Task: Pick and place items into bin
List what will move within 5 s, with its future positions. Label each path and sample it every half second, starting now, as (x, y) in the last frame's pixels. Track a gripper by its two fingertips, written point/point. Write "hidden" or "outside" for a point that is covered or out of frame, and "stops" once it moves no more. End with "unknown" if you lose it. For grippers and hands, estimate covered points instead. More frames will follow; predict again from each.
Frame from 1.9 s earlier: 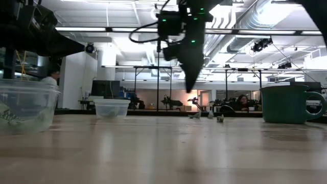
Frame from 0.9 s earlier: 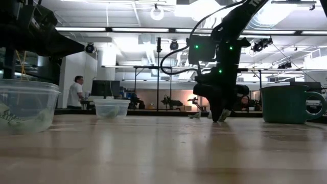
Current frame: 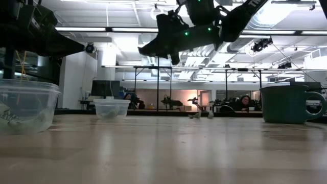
small crumpled paper scrap: (141, 51) (128, 78) (116, 104) (111, 115) stops
small crumpled paper scrap: (195, 116) (195, 116) (195, 116) (195, 116) (195, 116) (179, 109) (163, 102) (138, 106) (117, 112) stops
robot's right gripper: (140, 51)/(141, 52) (119, 66)/(120, 66) (111, 75)/(114, 77) (160, 98)/(166, 97) (190, 113)/(194, 112) (193, 119)/(196, 118) (175, 113)/(175, 113) (122, 75)/(122, 76) (118, 70)/(119, 71) (169, 98)/(176, 96) (206, 117)/(215, 114)

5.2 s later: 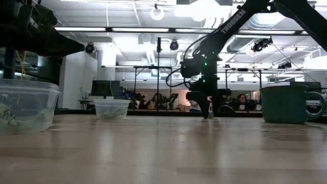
small crumpled paper scrap: (211, 115) (193, 114) (123, 76) (120, 78) (121, 98) (122, 118) (122, 118) (122, 118) (122, 118) (118, 101) (114, 85)
robot's right gripper: (207, 120)/(216, 117) (193, 118)/(194, 118) (120, 72)/(121, 72) (116, 73)/(119, 75) (111, 64)/(119, 68) (115, 71)/(123, 74) (116, 83)/(121, 87) (114, 113)/(125, 112) (121, 117)/(124, 116) (125, 117)/(125, 117) (113, 85)/(113, 85)

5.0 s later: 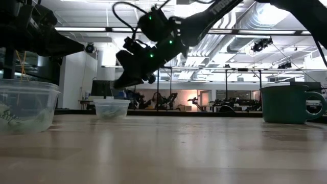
small crumpled paper scrap: (114, 85) (109, 113) stops
robot's right gripper: (113, 85)/(113, 85) (112, 82)/(116, 85) (134, 48)/(140, 52) (235, 22)/(234, 26) (265, 21)/(265, 21) (254, 31)/(254, 31) (252, 38)/(251, 38) stops

